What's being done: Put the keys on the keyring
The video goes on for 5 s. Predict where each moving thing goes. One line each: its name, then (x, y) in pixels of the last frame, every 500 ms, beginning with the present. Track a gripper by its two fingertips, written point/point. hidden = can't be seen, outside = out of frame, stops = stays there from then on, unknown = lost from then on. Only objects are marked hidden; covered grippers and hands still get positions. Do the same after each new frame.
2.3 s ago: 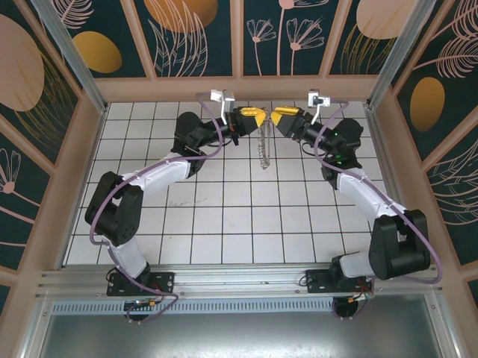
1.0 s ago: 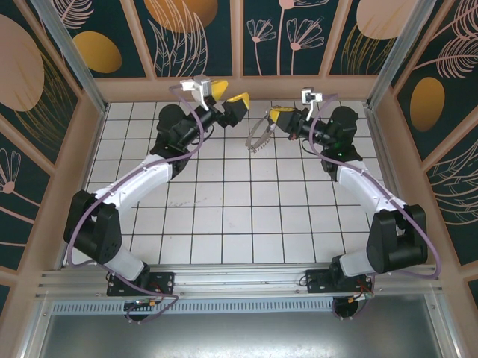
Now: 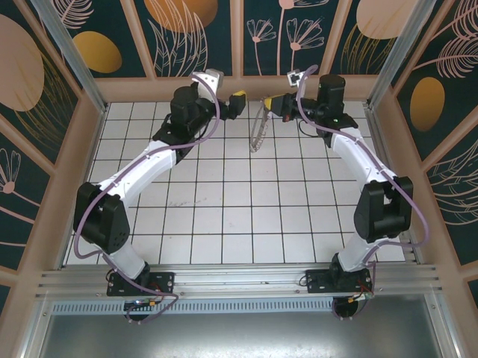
large metal keyring with small rings: (258, 128) (256, 127) (254, 128) (255, 131) (249, 135) (242, 138) (243, 139) (247, 139) (247, 138) (242, 138) (241, 139)
key with lilac tag: (270, 116) (271, 120) (267, 119) (267, 121) (260, 122) (256, 124) stops
robot's left gripper: (215, 83)/(241, 92) (214, 84)/(238, 93) (213, 86)/(232, 98) (231, 97)/(238, 108) (244, 108)/(245, 114) (247, 113)/(247, 115) (247, 116)/(247, 117) (247, 117)/(247, 117) (248, 117)/(248, 117) stops
robot's right gripper: (266, 100)/(266, 100) (264, 106)/(265, 106) (264, 105)/(264, 105) (262, 108)/(262, 108) (255, 110)/(255, 110) (251, 112)/(251, 112) stops

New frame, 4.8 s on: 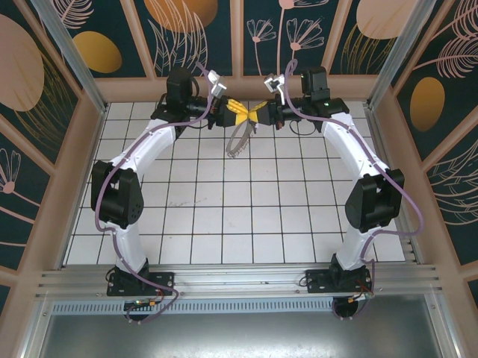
large metal keyring with small rings: (239, 137) (244, 140) (246, 142) (246, 137) (250, 134) (256, 136) (257, 139) (259, 140) (252, 131) (245, 133) (239, 133)
key with lilac tag: (255, 125) (255, 125) (254, 124) (255, 123) (261, 121) (267, 126) (273, 128) (271, 128) (258, 119) (252, 117) (251, 117)
robot's left gripper: (248, 113)/(247, 116) (248, 117)/(248, 119) (249, 116)/(249, 117) (252, 117)/(252, 117) (252, 110)/(251, 117) (225, 98)/(241, 111) (220, 88)/(236, 104) (243, 95)/(244, 102) (244, 101)/(243, 103) (244, 105)/(243, 109) (244, 106)/(243, 111)
robot's right gripper: (249, 114)/(249, 114) (249, 113)/(249, 113) (249, 112)/(249, 112) (250, 111)/(250, 111) (257, 108)/(257, 108) (264, 114)/(264, 113) (266, 113)/(266, 113) (265, 113)/(265, 113) (255, 107)/(255, 107) (248, 105)/(248, 105) (247, 105)/(247, 105)

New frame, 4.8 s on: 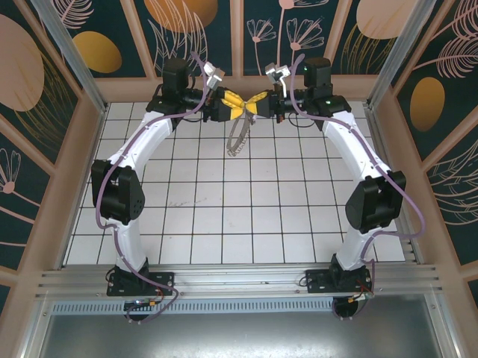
large metal keyring with small rings: (238, 133) (241, 133) (242, 134) (243, 134) (244, 133) (243, 129) (242, 126) (240, 123) (235, 119) (230, 117) (228, 117)
key with lilac tag: (251, 117) (251, 117) (250, 118) (249, 118) (245, 118) (242, 115) (241, 112) (243, 108) (240, 105) (238, 105) (236, 104)
robot's left gripper: (244, 105)/(243, 111) (244, 105)/(243, 111) (244, 106)/(244, 107) (243, 107)/(243, 107) (243, 106)/(243, 106) (243, 102)/(243, 102) (242, 98)/(242, 98) (242, 95)/(242, 95) (242, 93)/(242, 93) (239, 87)/(239, 87) (233, 88)/(233, 88)
robot's right gripper: (247, 105)/(247, 105) (246, 105)/(246, 105) (245, 107)/(245, 107) (245, 107)/(245, 107) (250, 103)/(251, 98) (256, 112)/(258, 106) (249, 111)/(250, 104) (244, 108)/(244, 108) (238, 112)/(238, 112) (239, 120)/(240, 115) (265, 109)/(270, 104)

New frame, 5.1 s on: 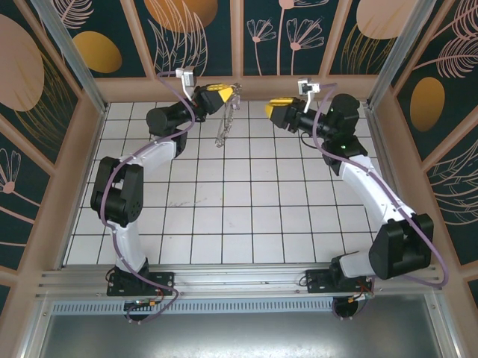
large metal keyring with small rings: (227, 117) (230, 117) (231, 118) (231, 117) (234, 116) (243, 119) (239, 119) (235, 119) stops
robot's right gripper: (265, 106)/(270, 101) (243, 108)/(248, 102) (234, 106)/(236, 102) (230, 107)/(230, 107) (226, 109)/(226, 108) (243, 124)/(246, 118) (255, 94)/(259, 90) (246, 86)/(248, 85) (240, 85)/(241, 84) stops

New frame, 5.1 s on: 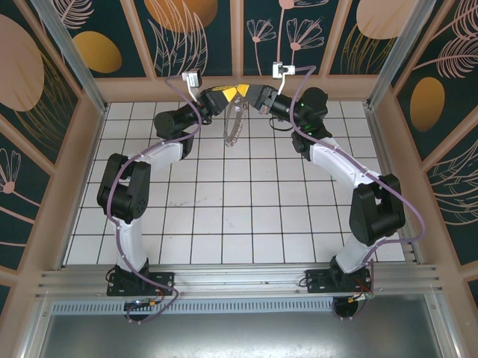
large metal keyring with small rings: (234, 119) (238, 123) (246, 119) (245, 128) (248, 129) (251, 127) (244, 129) (243, 130) (244, 129) (246, 129) (250, 129)
key with lilac tag: (240, 107) (243, 110) (252, 109) (253, 114) (254, 116) (253, 116) (250, 116) (250, 116) (250, 116) (251, 116) (254, 116)
robot's left gripper: (236, 88)/(236, 88) (236, 84)/(235, 89) (238, 84)/(240, 91) (241, 90)/(241, 98) (243, 97)/(243, 103) (245, 95)/(245, 101) (247, 97)/(247, 102) (247, 98)/(247, 101) (248, 102)/(248, 103) stops
robot's right gripper: (239, 86)/(239, 86) (245, 90)/(245, 90) (250, 88)/(250, 88) (253, 99)/(253, 99) (252, 101)/(252, 101) (248, 100)/(248, 100) (248, 99)/(248, 99) (248, 99)/(248, 99) (248, 101)/(248, 100) (247, 101)/(247, 101) (252, 97)/(253, 92)

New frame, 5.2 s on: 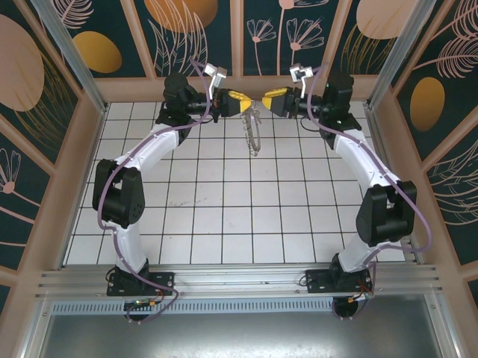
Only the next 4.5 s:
large metal keyring with small rings: (252, 129) (251, 128) (247, 126) (243, 123) (235, 118) (247, 122) (244, 121) (240, 118) stops
key with lilac tag: (255, 116) (253, 113) (250, 115) (244, 118) (237, 116) (249, 112) (249, 109) (247, 106) (244, 103) (242, 104)
robot's left gripper: (251, 101)/(251, 101) (250, 98)/(250, 98) (250, 98)/(250, 98) (249, 99)/(249, 99) (248, 98)/(248, 98) (246, 94)/(246, 94) (243, 89)/(243, 89) stops
robot's right gripper: (262, 99)/(265, 95) (258, 112)/(262, 106) (252, 113)/(253, 111) (245, 116)/(245, 116) (240, 112)/(240, 112) (244, 117)/(249, 112) (267, 101)/(271, 97) (257, 92)/(260, 90) (249, 87)/(251, 84) (245, 87)/(246, 86)

